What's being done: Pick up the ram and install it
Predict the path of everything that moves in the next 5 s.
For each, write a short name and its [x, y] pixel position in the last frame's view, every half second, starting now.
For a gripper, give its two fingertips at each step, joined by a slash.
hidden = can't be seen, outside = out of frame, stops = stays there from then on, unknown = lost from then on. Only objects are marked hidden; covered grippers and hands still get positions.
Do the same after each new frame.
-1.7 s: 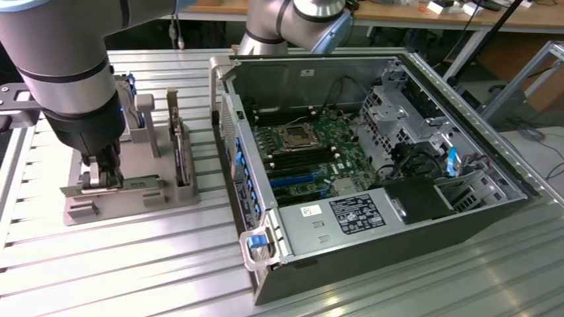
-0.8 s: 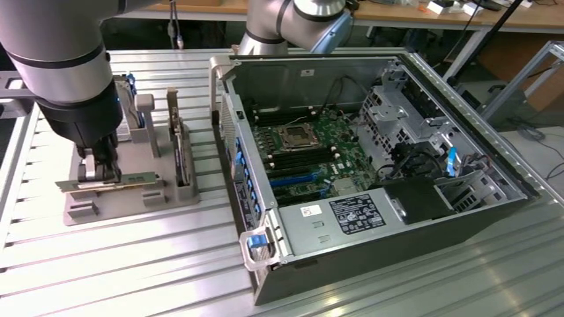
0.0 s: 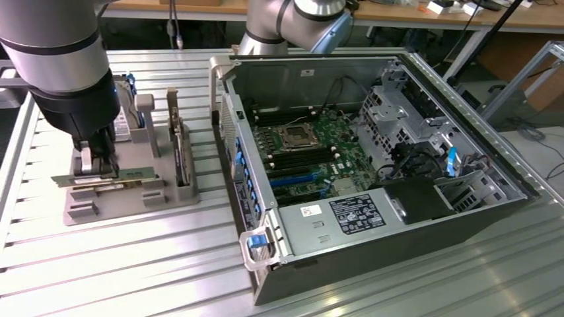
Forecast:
green RAM stick: [105, 177] [103, 174] [102, 170] [100, 167] [98, 164] [96, 160] [94, 156] [92, 153] [90, 149] [88, 146] [87, 143]
gripper: [110, 171]/[110, 172] [109, 168]/[109, 170] [108, 165]/[107, 166] [106, 162]/[106, 163] [105, 158]/[104, 160] [103, 155]/[103, 157] [101, 150]/[101, 152] [99, 146]/[99, 148] [97, 142]/[97, 144] [96, 140]/[96, 142] [95, 137]/[95, 138]

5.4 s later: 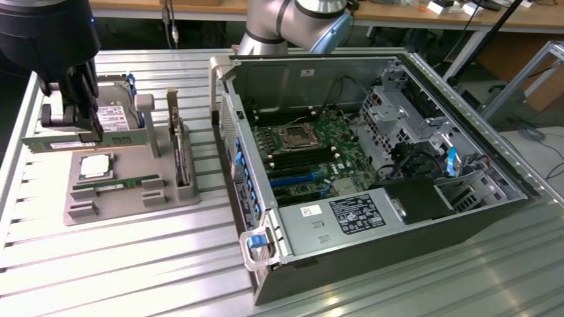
green RAM stick: [86, 140] [84, 138] [83, 136] [81, 133] [80, 130] [78, 126] [77, 123] [74, 120] [72, 116] [70, 114] [70, 112]
gripper: [94, 134]/[93, 136] [93, 133]/[93, 134] [91, 129]/[91, 131] [90, 126]/[89, 127] [88, 122]/[88, 123] [87, 119]/[87, 121] [85, 116]/[85, 118] [84, 113]/[84, 114] [82, 108]/[82, 110] stops

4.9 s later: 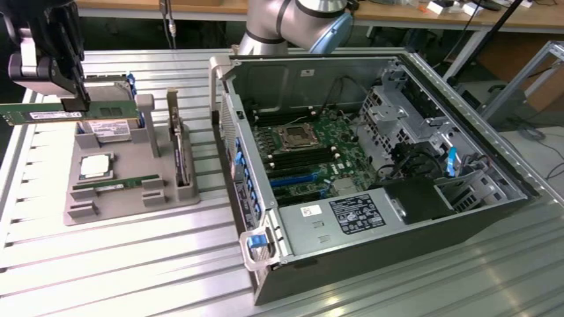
green RAM stick: [69, 112] [74, 111] [79, 111] [84, 111] [89, 110] [99, 110] [108, 109] [117, 108] [126, 107] [135, 107] [143, 107]
gripper: [80, 104]/[80, 106] [80, 104]/[80, 106] [86, 104]/[86, 105] [94, 103]/[94, 105] [101, 103]/[100, 104] [109, 102]/[109, 104] [120, 102]/[120, 103] [130, 101]/[130, 102] [136, 100]/[136, 102] [145, 100]/[145, 101] [153, 99]/[153, 101]

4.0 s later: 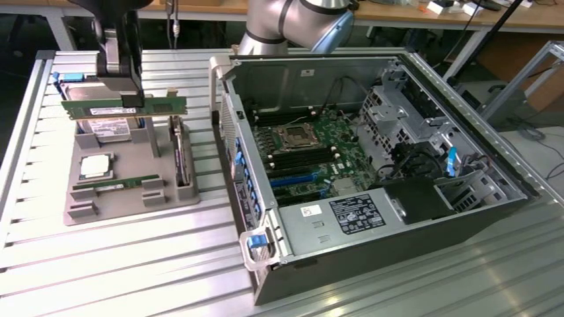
green RAM stick: [126, 107] [135, 107] [143, 107] [152, 106] [160, 106] [168, 105] [175, 105] [182, 104] [188, 104] [193, 103] [199, 103]
gripper: [136, 100]/[136, 102] [145, 100]/[145, 101] [153, 99]/[153, 101] [161, 99]/[161, 100] [168, 98]/[168, 100] [176, 98]/[176, 99] [184, 97]/[184, 99] [190, 97]/[190, 98] [195, 96]/[195, 98] [202, 96]/[202, 97] [207, 95]/[207, 97]

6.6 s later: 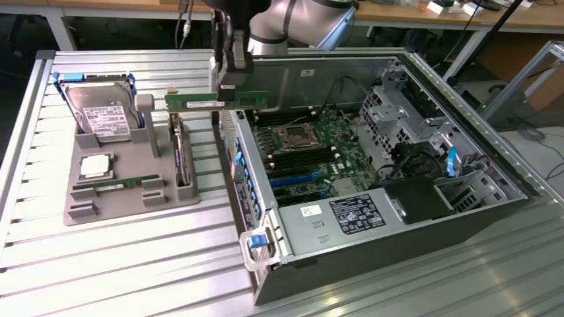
green RAM stick: [217, 101] [226, 101] [234, 100] [242, 99] [251, 99] [258, 99] [264, 99] [273, 98] [283, 97] [292, 97] [299, 97]
gripper: [226, 94]/[226, 96] [233, 94]/[233, 95] [242, 93]/[242, 94] [249, 93]/[250, 94] [258, 92]/[258, 93] [265, 92]/[266, 93] [273, 91]/[274, 92] [282, 91]/[283, 92] [291, 90]/[291, 91] [299, 90]/[300, 91] [307, 89]/[308, 90]

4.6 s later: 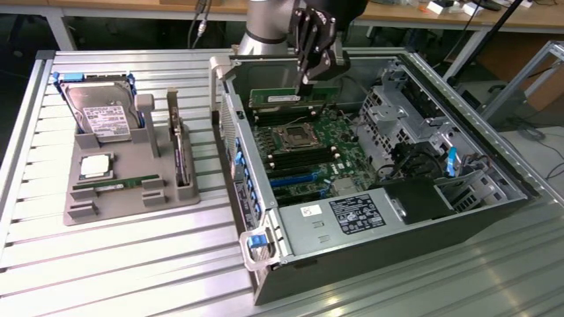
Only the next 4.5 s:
green RAM stick: [293, 97] [301, 96] [309, 96] [316, 95] [322, 95] [328, 94] [334, 94] [342, 94] [349, 92] [352, 89]
gripper: [301, 89]/[301, 91] [309, 89]/[309, 90] [316, 88]/[317, 90] [323, 88]/[324, 89] [330, 88]/[330, 89] [334, 87]/[335, 88] [342, 87]/[343, 88] [350, 86]/[351, 87] [358, 86]/[359, 87] [360, 83]/[360, 84]

